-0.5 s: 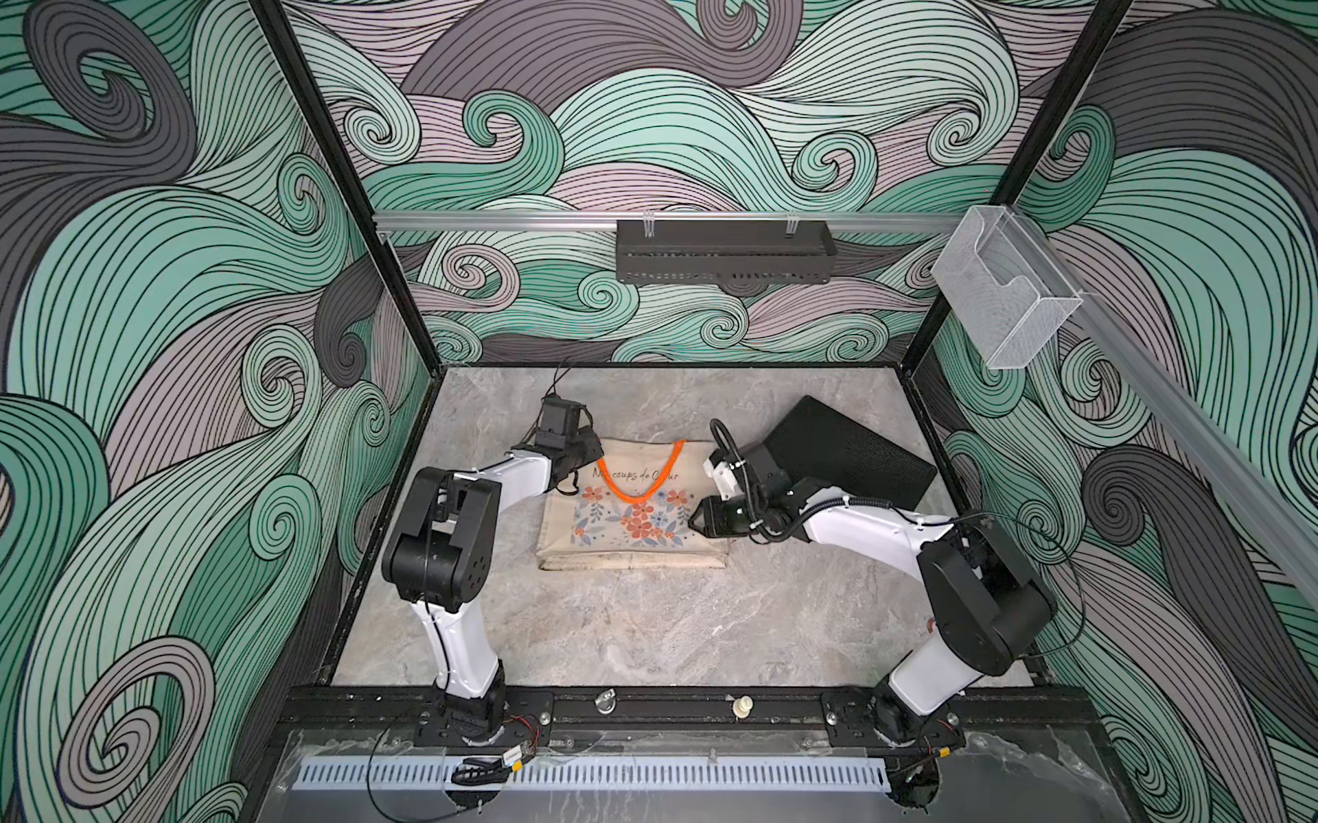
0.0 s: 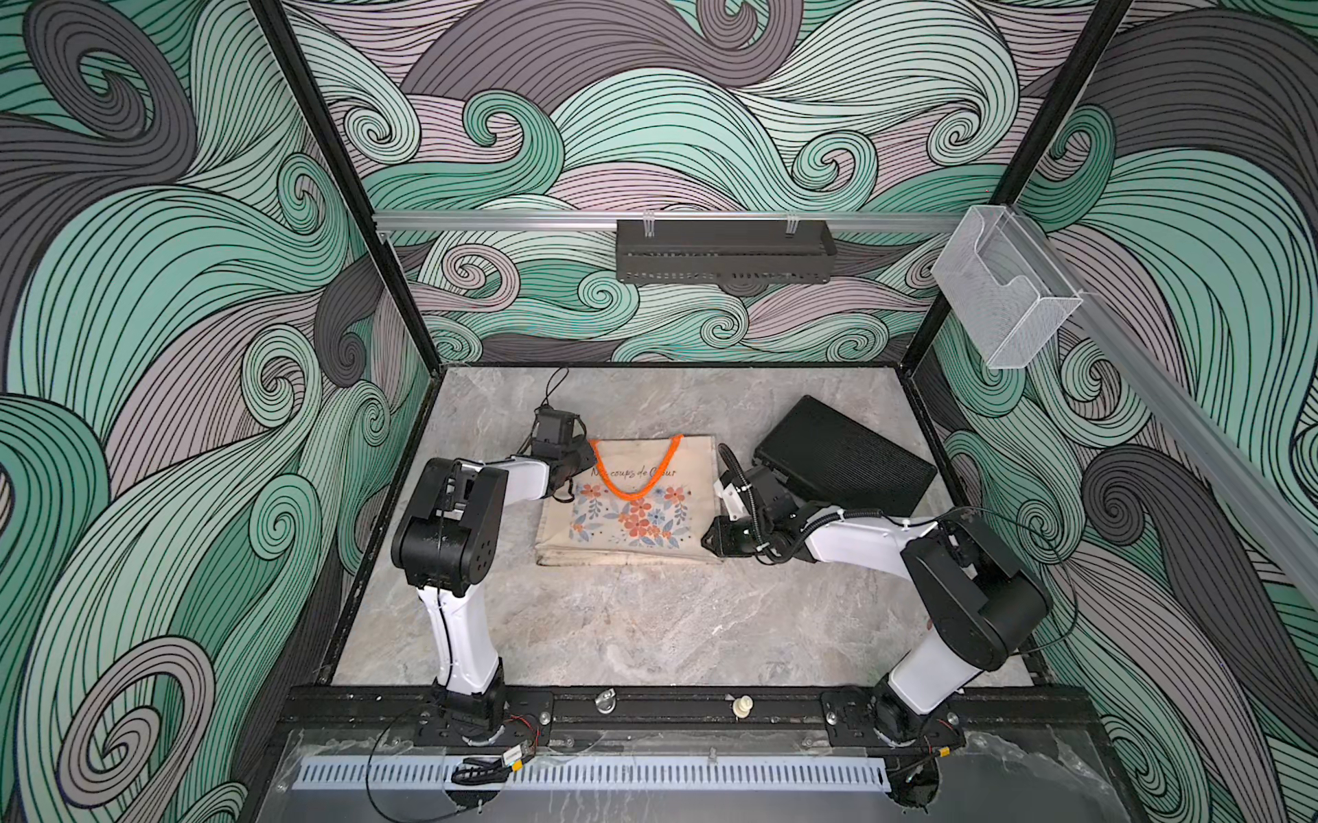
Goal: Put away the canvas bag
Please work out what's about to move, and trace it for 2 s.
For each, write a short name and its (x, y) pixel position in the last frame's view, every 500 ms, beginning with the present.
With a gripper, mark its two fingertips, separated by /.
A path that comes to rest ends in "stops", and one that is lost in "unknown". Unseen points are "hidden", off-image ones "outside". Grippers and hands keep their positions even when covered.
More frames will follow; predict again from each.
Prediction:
robot's left gripper: (572, 456)/(586, 449) (486, 419)/(535, 398) (479, 484)/(530, 477) stops
robot's right gripper: (703, 542)/(713, 542) (772, 437)/(823, 436) (841, 478)/(892, 487) (820, 469)/(869, 472) (818, 467)/(867, 468)

